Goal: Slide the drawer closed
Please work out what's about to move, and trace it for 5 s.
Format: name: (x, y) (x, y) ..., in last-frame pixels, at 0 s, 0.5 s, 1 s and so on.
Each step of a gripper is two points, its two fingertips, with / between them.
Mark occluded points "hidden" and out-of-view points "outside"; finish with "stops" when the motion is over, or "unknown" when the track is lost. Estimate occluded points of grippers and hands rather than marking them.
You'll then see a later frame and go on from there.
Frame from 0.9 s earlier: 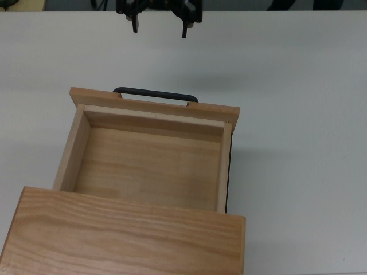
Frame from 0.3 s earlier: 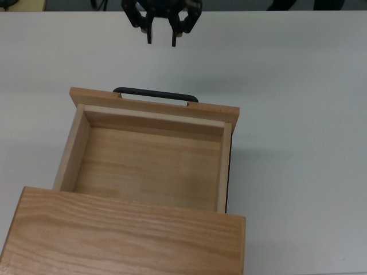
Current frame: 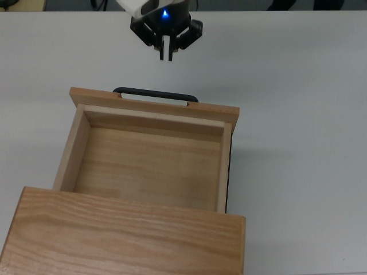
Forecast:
wooden drawer with black handle: (147, 159) (147, 159) (144, 172) (137, 206) (132, 234) (130, 244) (130, 244) (128, 250) (126, 258) (126, 262) (126, 262)
wooden cabinet: (126, 243) (126, 243) (126, 243) (126, 243) (126, 243) (126, 243) (126, 243) (126, 243) (125, 248) (124, 252) (124, 252)
gripper: (164, 59)/(170, 60) (164, 92)/(165, 92) (152, 118)/(152, 118) (151, 145)/(152, 145) (143, 180)/(144, 180) (141, 197)/(141, 197) (136, 166)/(137, 166) (125, 176)/(126, 176) (122, 187)/(122, 187) (122, 167)/(122, 167) (128, 77)/(129, 77)

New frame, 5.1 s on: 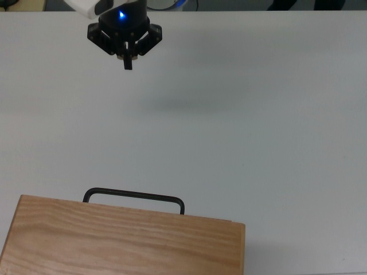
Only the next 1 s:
gripper: (128, 68)/(129, 68) (117, 59)/(142, 59) (108, 51)/(152, 53)

